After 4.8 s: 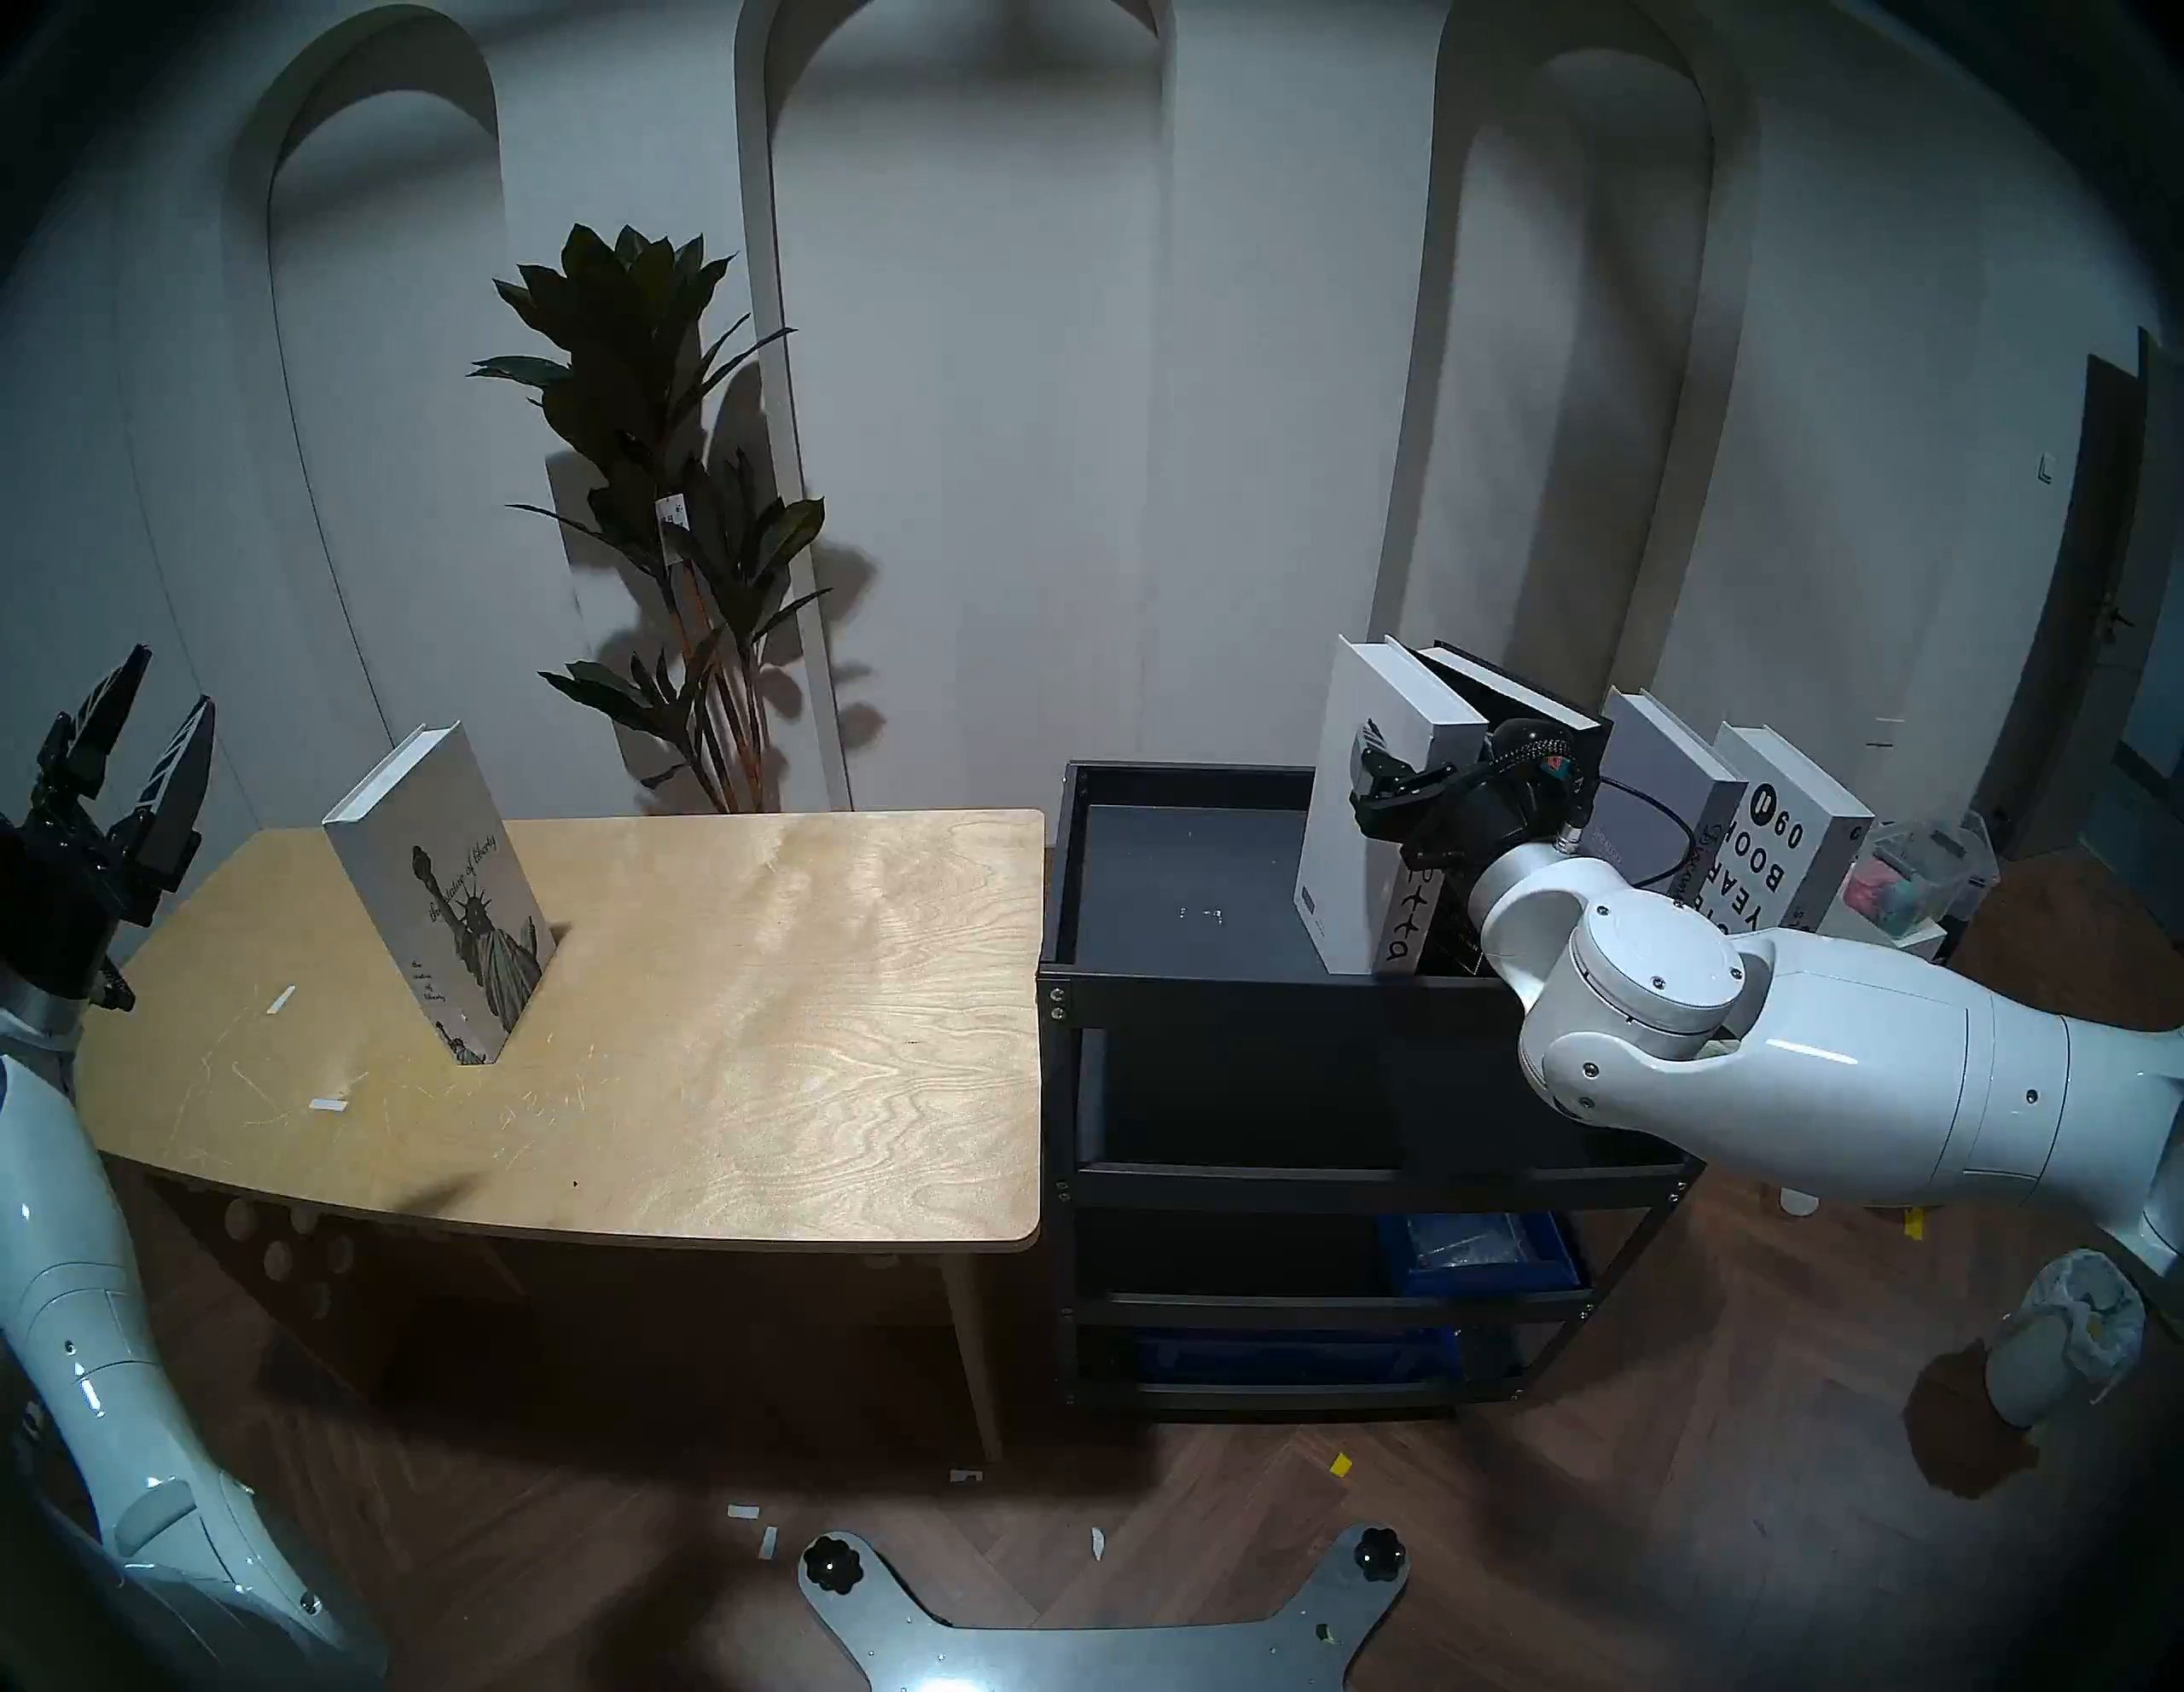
robot's left gripper: (156, 664)/(201, 711) (156, 664)/(201, 711) (156, 664)/(201, 711) (156, 664)/(201, 711) (156, 664)/(201, 712) (195, 683)/(248, 735) (310, 745)/(361, 797) (367, 774)/(418, 815) (399, 777)/(455, 816) (395, 802)/(463, 847) (316, 743)/(396, 786)
robot's right gripper: (1420, 725)/(1374, 726) (1440, 722)/(1343, 724) (1473, 684)/(1371, 680) (1528, 612)/(1422, 597) (1547, 629)/(1439, 605) (1507, 980)/(1402, 968) (1566, 1109)/(1461, 1097) (1637, 1157)/(1534, 1146) (1635, 1077)/(1540, 1084) (1569, 1108)/(1484, 1148) (1532, 1194)/(1462, 1257)

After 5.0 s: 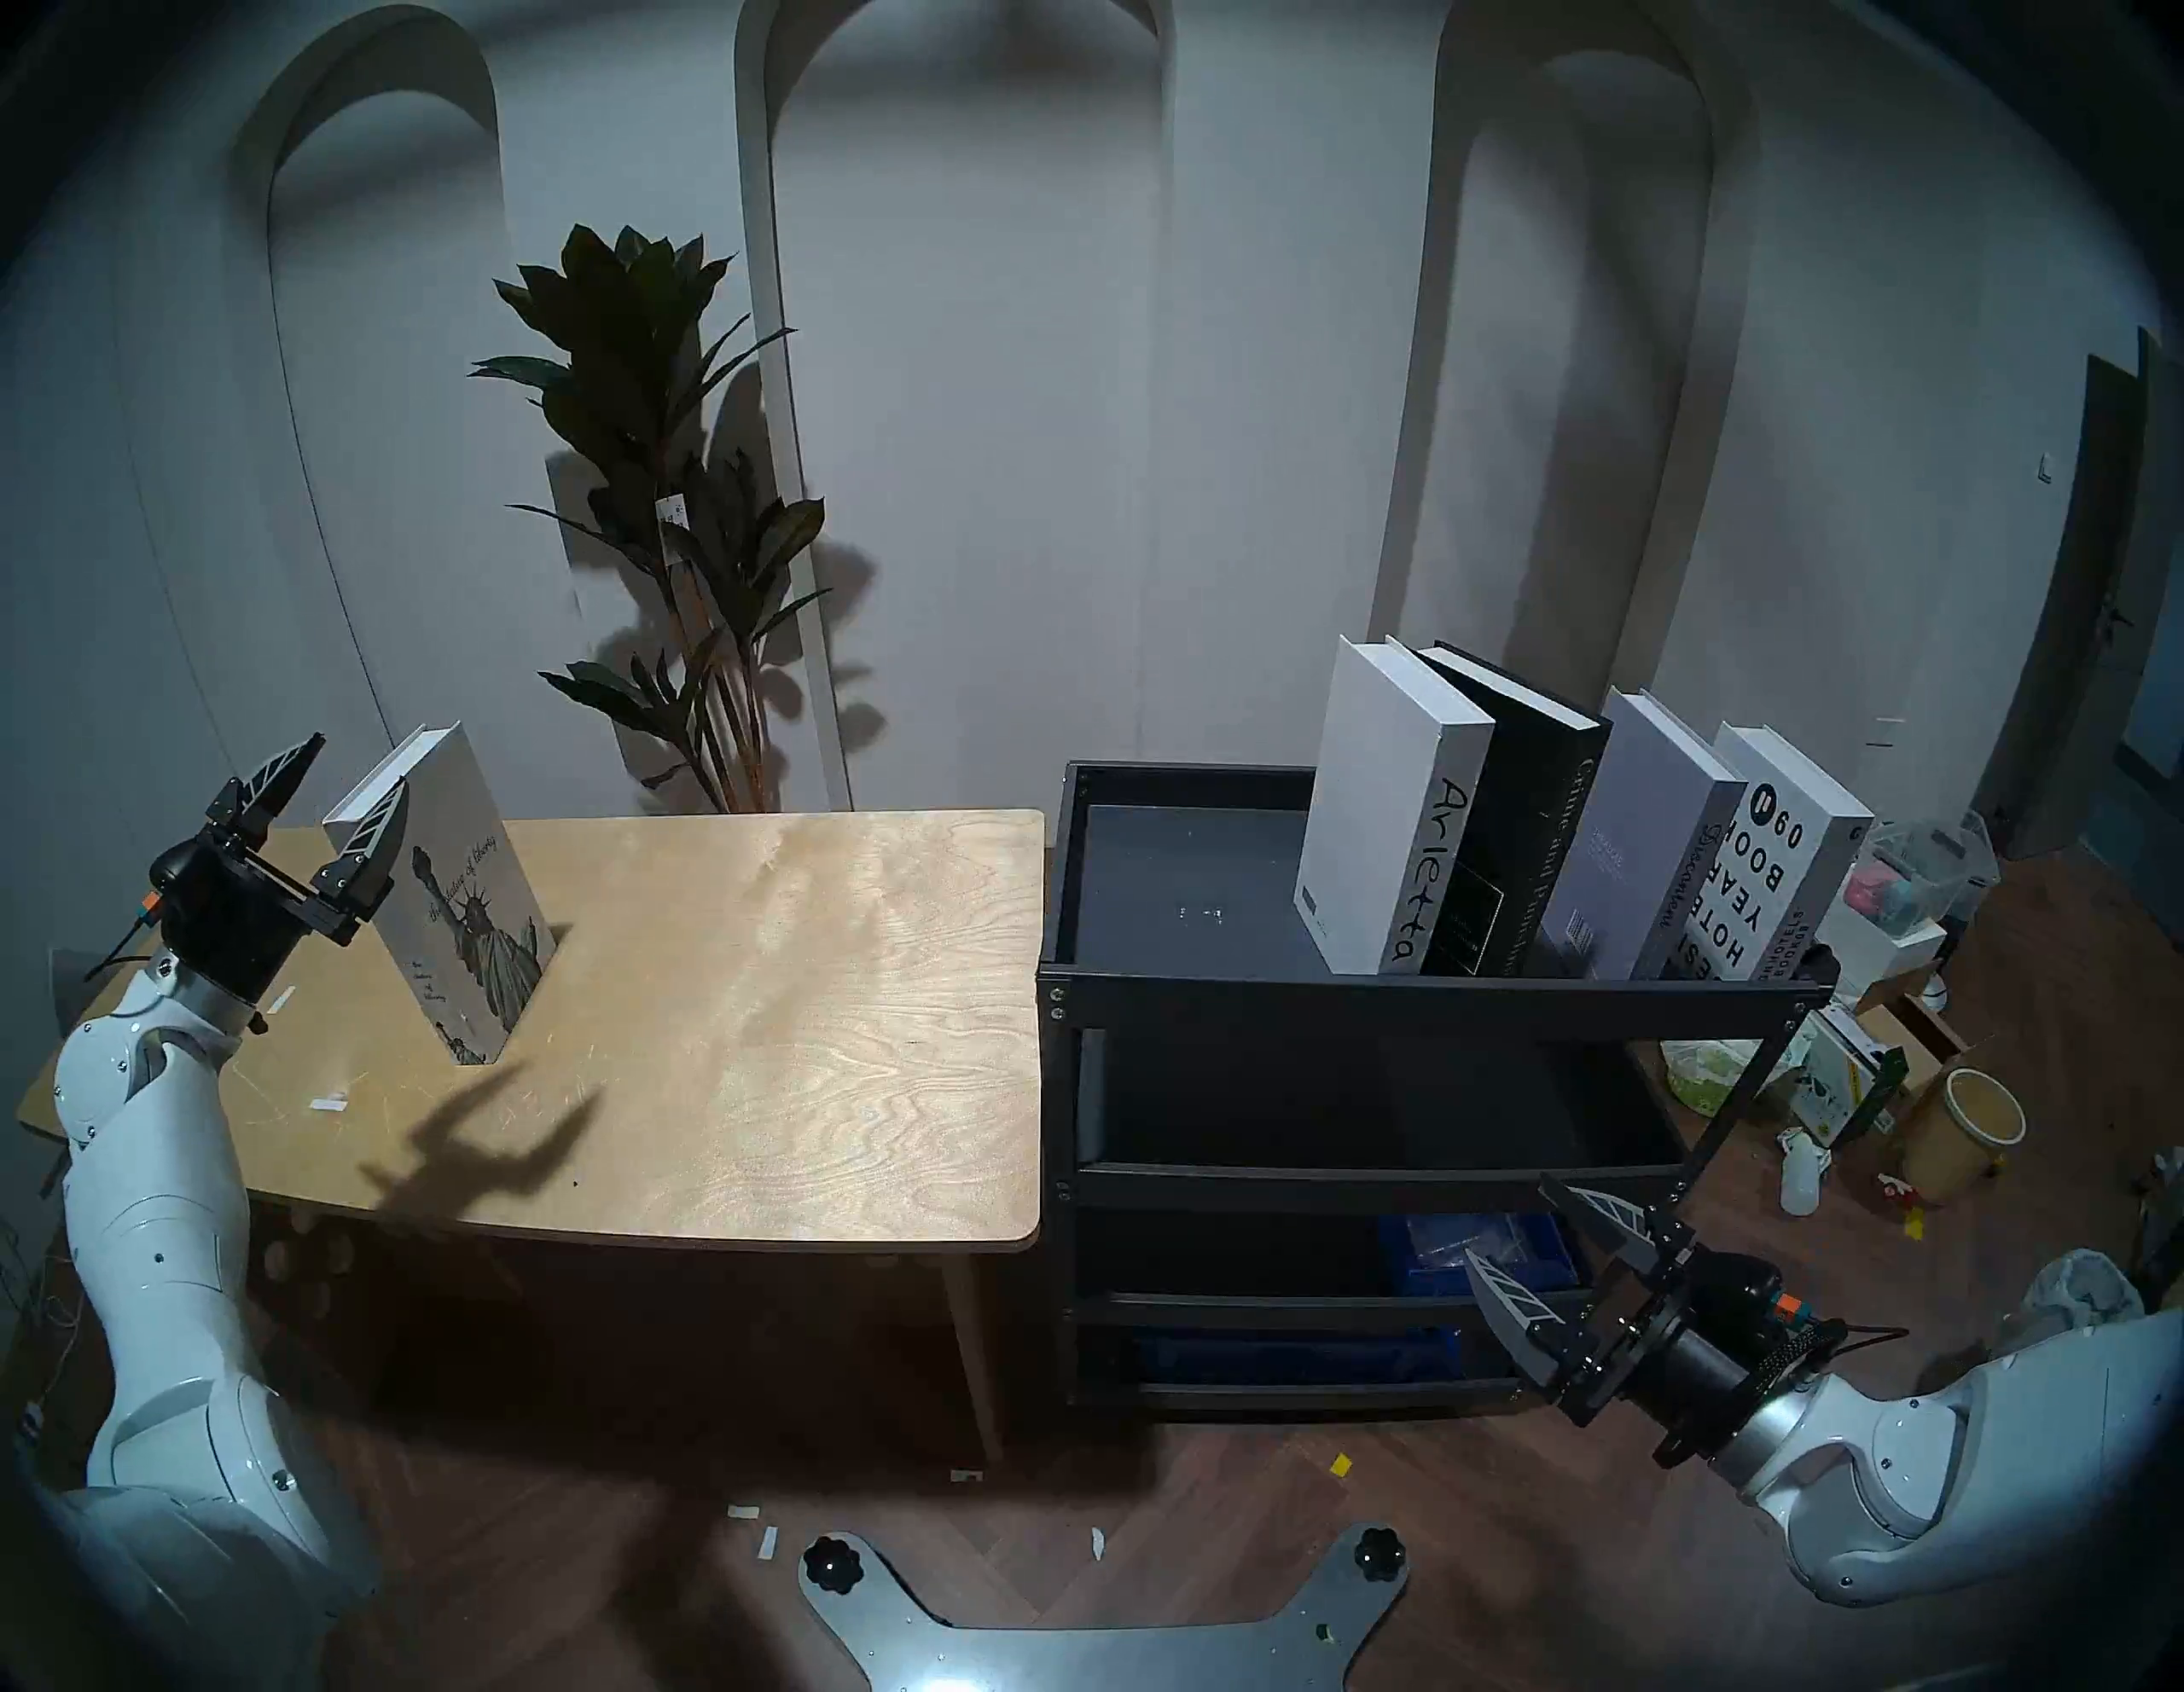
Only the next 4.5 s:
white Statue of Liberty book: (444, 890) (444, 890) (444, 890) (444, 890) (444, 890) (444, 890) (444, 890) (450, 881) (482, 837) (514, 763)
robot's left gripper: (316, 743)/(396, 786) (335, 749)/(420, 777) (303, 710)/(388, 724) (320, 713)/(403, 720) (321, 738)/(405, 746) (329, 766)/(411, 773) (330, 779)/(412, 786) (342, 802)/(423, 808) (403, 796)/(429, 800) (431, 666)/(457, 675)

